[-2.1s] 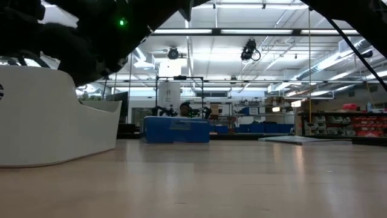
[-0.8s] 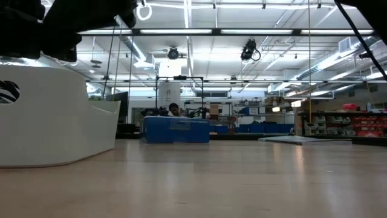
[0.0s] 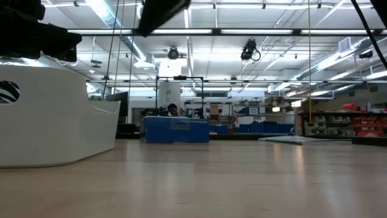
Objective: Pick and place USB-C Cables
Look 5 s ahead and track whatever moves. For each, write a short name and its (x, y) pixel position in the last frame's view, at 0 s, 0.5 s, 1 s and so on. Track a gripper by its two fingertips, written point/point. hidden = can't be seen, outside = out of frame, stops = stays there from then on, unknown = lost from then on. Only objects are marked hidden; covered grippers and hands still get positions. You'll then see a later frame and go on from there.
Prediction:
right gripper: (139, 29)/(145, 35) (199, 10)/(204, 14) outside outside outside outside outside (339, 0)/(363, 21) (334, 1)/(360, 34) (324, 11)/(353, 48) (316, 24)/(343, 66)

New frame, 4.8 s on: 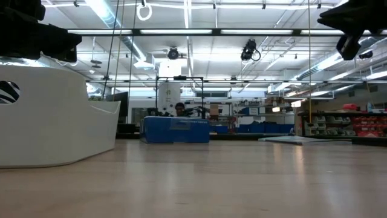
right gripper: (317, 20)/(346, 59) (314, 30)/(337, 77) (312, 40)/(336, 81) (311, 45)/(336, 82) stops

